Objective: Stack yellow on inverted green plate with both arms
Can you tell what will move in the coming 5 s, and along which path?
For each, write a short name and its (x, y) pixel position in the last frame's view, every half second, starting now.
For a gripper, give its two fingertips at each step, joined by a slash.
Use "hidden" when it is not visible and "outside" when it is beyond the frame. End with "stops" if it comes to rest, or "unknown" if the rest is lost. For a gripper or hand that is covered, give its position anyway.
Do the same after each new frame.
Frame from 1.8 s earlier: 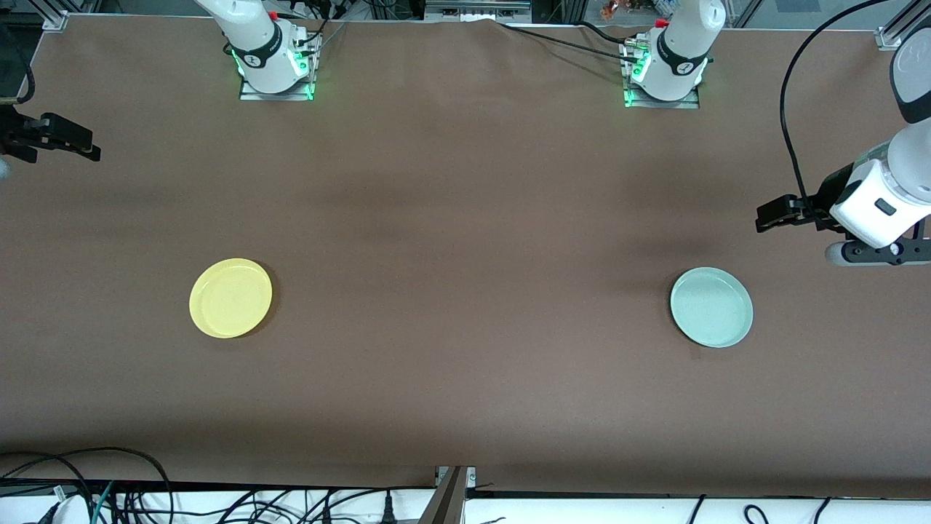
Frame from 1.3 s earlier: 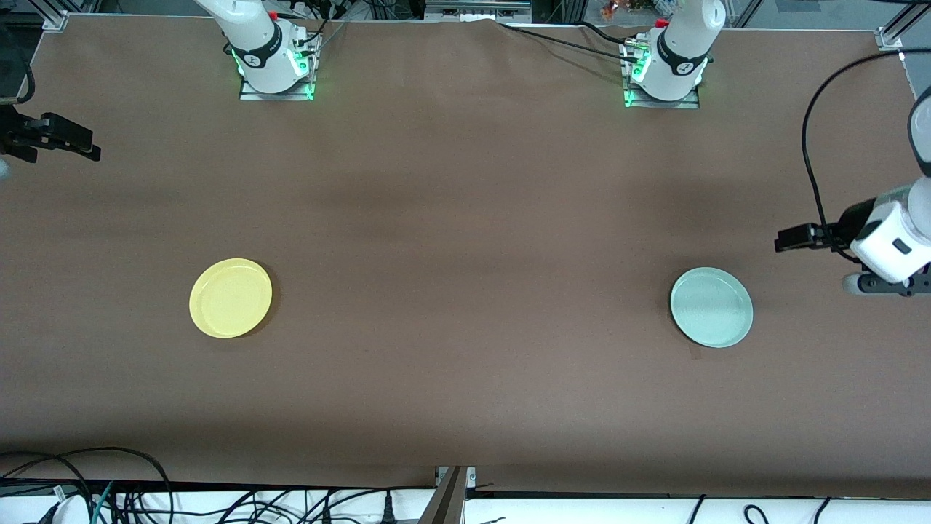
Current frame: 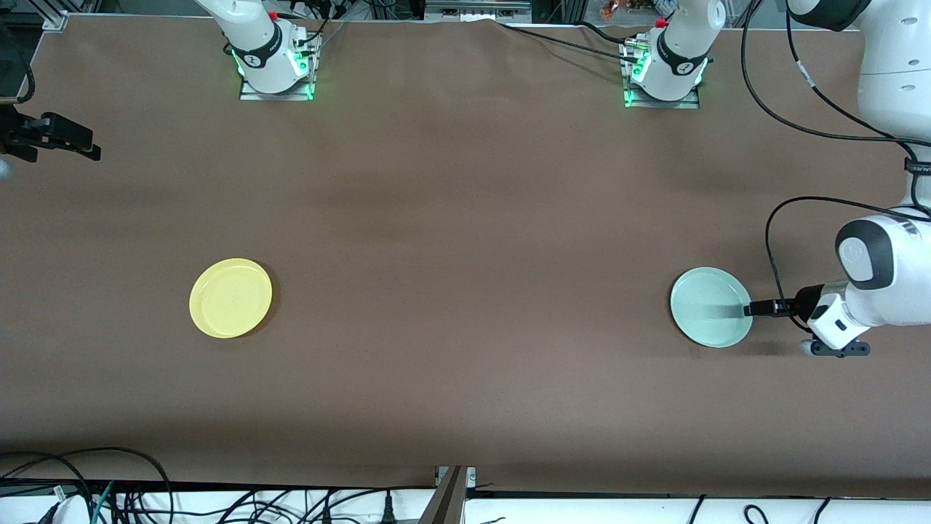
pale green plate: (711, 307) (711, 307) (711, 307) (708, 308) (705, 310) (698, 316) (690, 328) (641, 336) (588, 365) (548, 370) (518, 350)
robot's left gripper: (745, 311)/(780, 312) (738, 307)/(770, 308) (731, 305)/(760, 305) (740, 304)/(745, 304) (739, 307)/(740, 307) (737, 310)/(738, 310) (736, 327)/(737, 327) (690, 346)/(691, 347) (627, 370)/(629, 370) (574, 373)/(575, 373) (523, 342)/(524, 343)

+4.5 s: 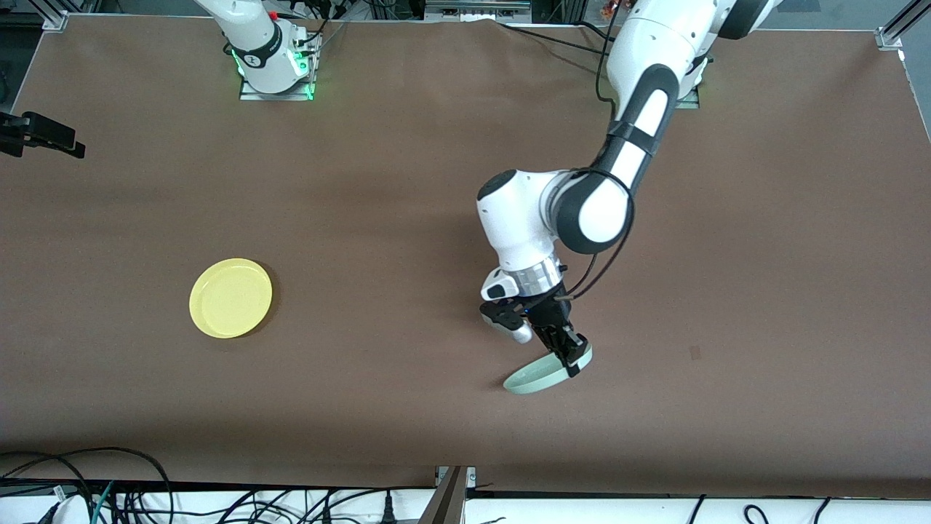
pale green plate: (548, 370) (518, 350) (490, 329) (473, 316) stops
robot's left gripper: (574, 373)/(575, 373) (524, 342)/(524, 343) (497, 317)/(498, 317) (454, 270)/(459, 271) (439, 254)/(459, 258) (460, 279)/(499, 283) (567, 317)/(620, 324) (729, 299)/(789, 304) (790, 246)/(847, 246) (765, 231)/(820, 232) (761, 230)/(816, 231)
robot's right gripper: (23, 151)/(80, 152) (23, 150)/(80, 152) (24, 151)/(81, 152) (24, 151)/(81, 152) (24, 151)/(81, 152) (25, 151)/(82, 152) (25, 151)/(82, 152) (25, 151)/(82, 152) (25, 151)/(82, 152) (33, 167)/(89, 169) (114, 239)/(158, 240)

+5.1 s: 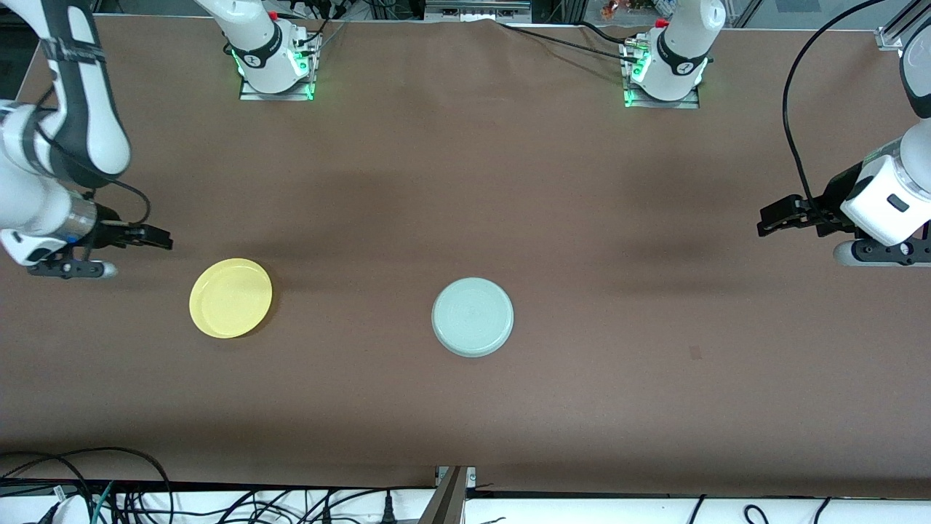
yellow plate: (231, 298) (231, 298) (231, 298) (234, 296) (259, 290) (351, 282) (436, 298) (458, 313) (470, 312) stops
robot's right gripper: (126, 243)/(168, 245) (165, 270)/(195, 277) (186, 283)/(201, 288) (199, 289)/(200, 289) (208, 282)/(208, 282) (325, 277)/(326, 277) (397, 292)/(398, 292) (421, 309)/(422, 309) (431, 301)/(437, 302) (374, 297)/(407, 305) (240, 271)/(286, 276)

